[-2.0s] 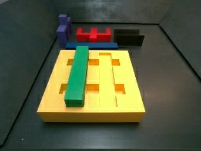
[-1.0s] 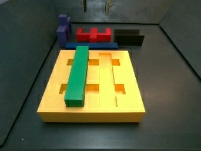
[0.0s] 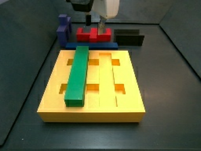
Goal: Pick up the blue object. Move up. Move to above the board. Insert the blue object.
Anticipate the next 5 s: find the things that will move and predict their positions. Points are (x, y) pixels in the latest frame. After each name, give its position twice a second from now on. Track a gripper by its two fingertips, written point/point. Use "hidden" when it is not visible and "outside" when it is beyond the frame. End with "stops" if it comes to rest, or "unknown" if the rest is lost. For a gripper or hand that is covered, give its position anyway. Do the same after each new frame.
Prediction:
blue bar: (92, 48) (92, 48) (92, 48) (92, 48) (92, 48) (92, 48) (92, 48) (91, 47) (93, 46) (94, 45) (94, 37)
robot gripper: (88, 26)/(100, 35) (89, 31)/(95, 42) (83, 37)/(85, 49) (83, 42)/(85, 54) (84, 44)/(86, 55) (85, 45)/(86, 56) (87, 47)/(88, 55) (87, 48)/(87, 54) (89, 47)/(90, 52) (91, 46)/(91, 51) (90, 37)/(90, 41)

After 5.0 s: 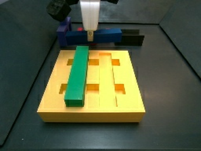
blue bar: (94, 37) (93, 13) hidden hidden hidden hidden hidden (94, 0) (95, 9) (101, 35) (104, 50)
robot gripper: (90, 37)/(90, 41) (89, 15)/(89, 18) outside outside outside outside outside outside (84, 11)/(109, 11) (91, 37)/(113, 38) (94, 52)/(115, 52)

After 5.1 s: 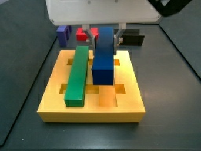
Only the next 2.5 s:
blue bar: (104, 53) (105, 63) (106, 72) (107, 74) stops
robot gripper: (94, 55)/(115, 55) (95, 65)/(115, 65) (97, 75)/(115, 74) (97, 76)/(115, 76) (98, 77)/(116, 77) (98, 79)/(116, 78)

